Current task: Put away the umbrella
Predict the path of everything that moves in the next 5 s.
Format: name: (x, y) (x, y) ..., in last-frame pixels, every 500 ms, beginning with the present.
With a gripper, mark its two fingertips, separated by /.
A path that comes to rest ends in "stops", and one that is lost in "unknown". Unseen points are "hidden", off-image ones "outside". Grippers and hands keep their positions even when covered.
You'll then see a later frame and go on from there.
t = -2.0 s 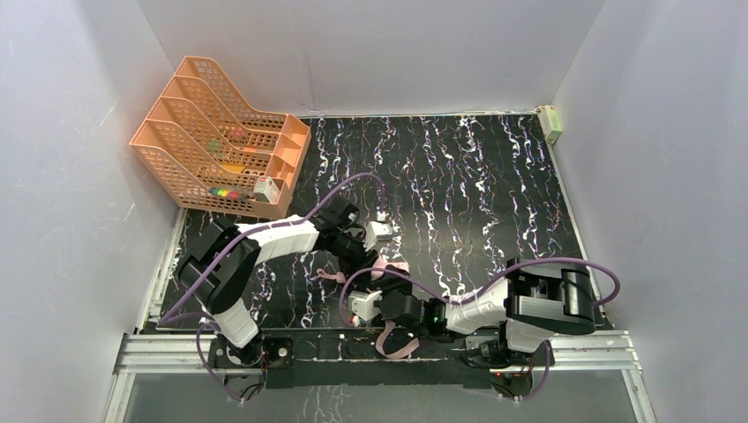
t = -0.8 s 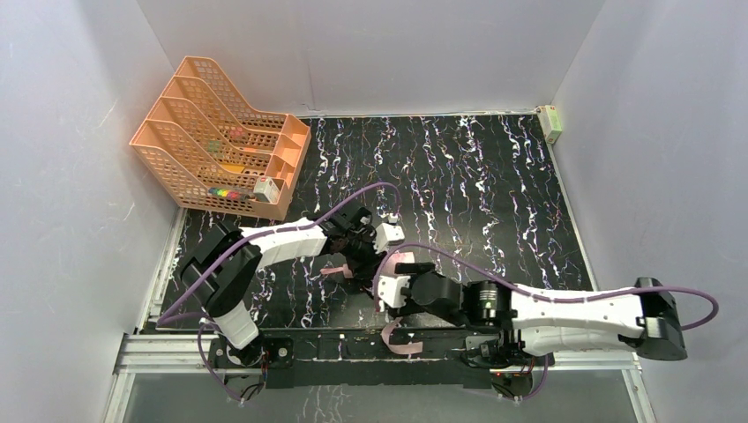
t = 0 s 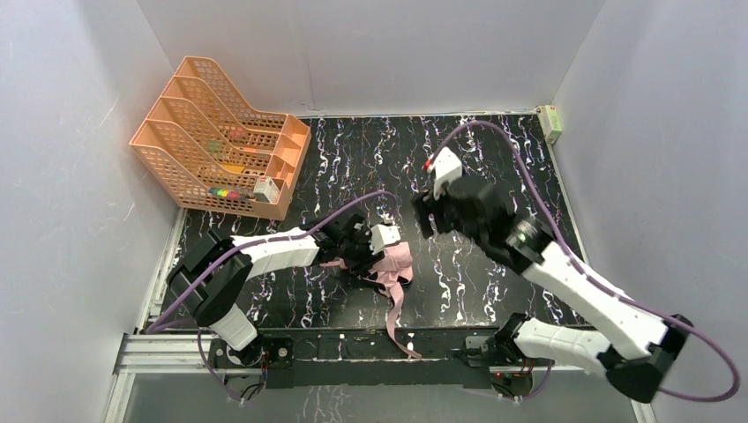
pink folding umbrella: (380, 264) (379, 261) (378, 256) (378, 255) (377, 256) (375, 258) (376, 256) (370, 252) (367, 253) stops
robot's left gripper: (368, 257)/(371, 266) (366, 250)/(368, 260) (365, 243)/(366, 252) (367, 244)/(367, 253) (367, 245)/(367, 254) (363, 243)/(365, 258) (356, 236)/(364, 260) (317, 214)/(343, 229) (331, 202)/(353, 220) (348, 233)/(356, 256) (356, 244)/(361, 265)
robot's right gripper: (415, 216)/(442, 200) (403, 230)/(423, 218) (393, 243)/(406, 226) (382, 252)/(391, 231) (384, 258)/(389, 246) (385, 252)/(385, 252) (386, 251)/(386, 251) (382, 247)/(382, 246) (379, 254)/(379, 254) stops

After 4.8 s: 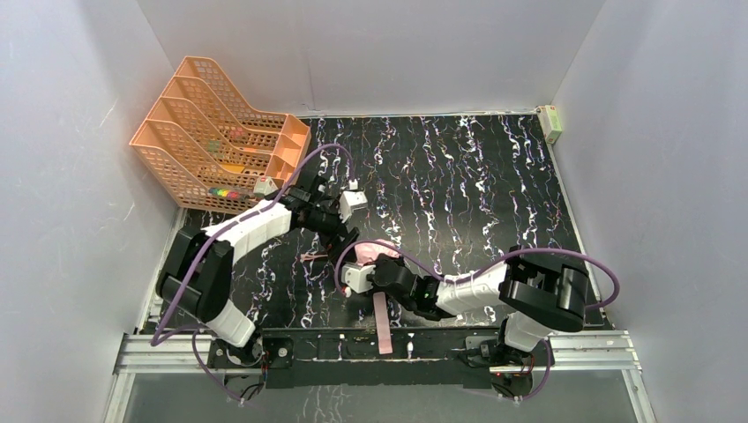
robot's left gripper: (350, 237)/(357, 260) (357, 245)/(362, 266) (366, 250)/(368, 266) (369, 256)/(370, 265) (370, 258)/(371, 267) (368, 257)/(369, 267) (366, 257)/(369, 268) (362, 253)/(365, 265) (366, 256)/(367, 268) stops
robot's right gripper: (381, 258)/(381, 258) (383, 259)/(383, 258) (383, 259)/(384, 258) (386, 259)/(386, 258) (400, 275)/(406, 247) (400, 271)/(420, 243) (416, 253)/(440, 240) (409, 256)/(434, 246) (394, 245)/(411, 229) (391, 250)/(397, 243) (386, 236)/(386, 236)

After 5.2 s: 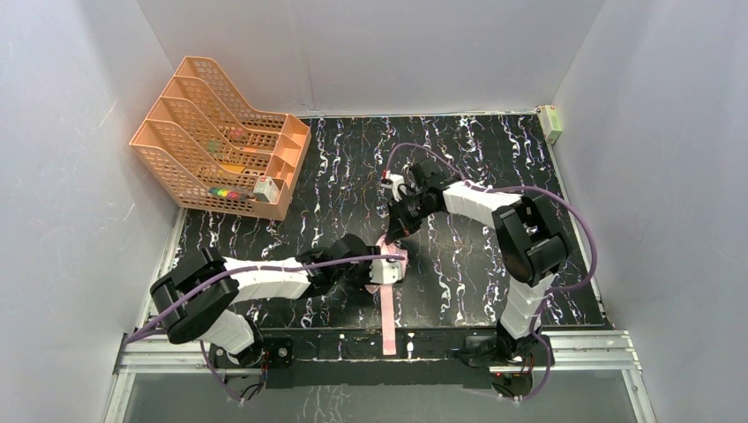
robot's left gripper: (370, 258)/(371, 270) (370, 262)/(370, 273) (371, 263)/(370, 274) (371, 263)/(371, 274) (371, 263)/(371, 274) (372, 263)/(371, 274) (372, 263)/(371, 274) (365, 264)/(366, 278) (347, 250)/(358, 268) (302, 213)/(324, 219) (338, 222)/(353, 239)
robot's right gripper: (386, 240)/(386, 240) (389, 247)/(395, 243) (399, 236)/(414, 218) (399, 253)/(416, 235) (391, 255)/(403, 237) (386, 277)/(392, 260) (388, 276)/(391, 269) (387, 278)/(392, 269) (388, 259)/(393, 246) (386, 255)/(389, 242) (385, 262)/(385, 250)

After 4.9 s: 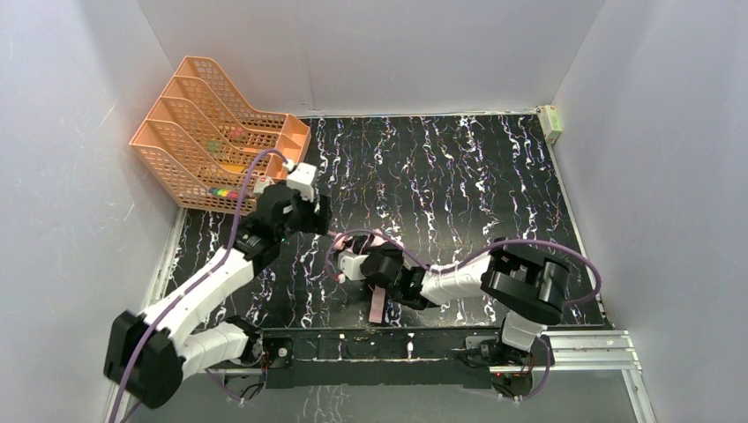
pink folding umbrella: (369, 251) (372, 258) (372, 262) (372, 264) (372, 265) (372, 268) (370, 273) stops
robot's left gripper: (311, 205)/(333, 213) (348, 233)/(358, 254) (360, 254)/(364, 276) (365, 264)/(366, 272) stops
robot's right gripper: (385, 258)/(387, 246) (383, 266)/(383, 255) (383, 269)/(383, 257) (385, 270)/(385, 258) (392, 282)/(392, 258) (393, 297)/(400, 268) (394, 276)/(417, 247) (417, 243)/(444, 230) (391, 255)/(405, 237) (385, 266)/(393, 246) (382, 283)/(388, 263)

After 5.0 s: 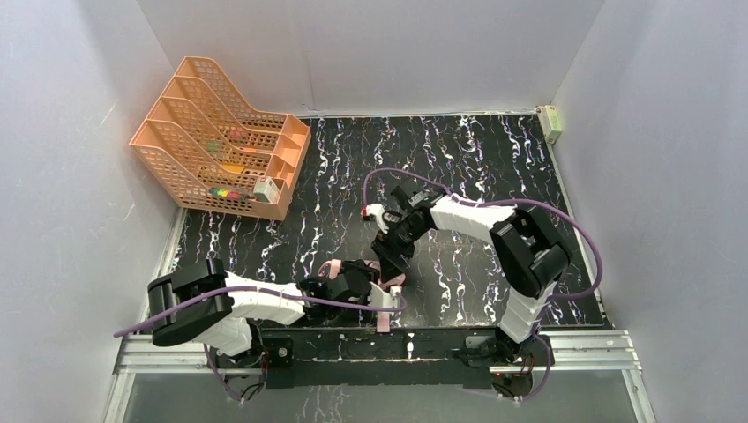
pink folding umbrella: (369, 276) (368, 276) (368, 266) (369, 253) (370, 258) (373, 270) (376, 276) (379, 281) (381, 285) stops
robot's left gripper: (363, 265)/(363, 276) (362, 266)/(362, 277) (358, 261)/(365, 284) (341, 245)/(362, 272) (302, 209)/(336, 221) (324, 210)/(353, 220) (349, 244)/(368, 255) (354, 263)/(371, 272) (360, 280)/(377, 289) (367, 286)/(382, 294) (369, 293)/(379, 299)
robot's right gripper: (382, 280)/(388, 261) (381, 282)/(385, 270) (382, 279)/(384, 272) (383, 257)/(386, 248) (386, 263)/(386, 252) (393, 271)/(392, 261) (397, 277)/(396, 267) (394, 277)/(391, 268) stops

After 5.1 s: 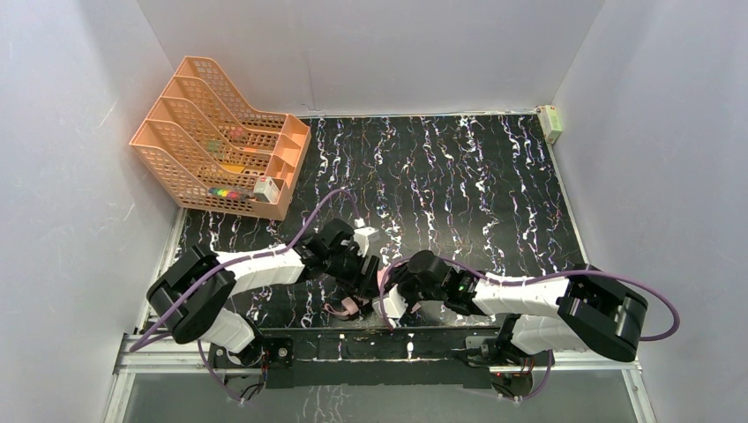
robot's right gripper: (393, 282)/(388, 273) (393, 282)/(389, 274) (403, 289)/(393, 261) (399, 257)/(420, 234) (409, 281)/(429, 283) (418, 286)/(431, 294) (420, 287)/(428, 295) (412, 281)/(418, 287) (410, 278)/(416, 283) (413, 268)/(420, 273) (417, 268)/(425, 274)

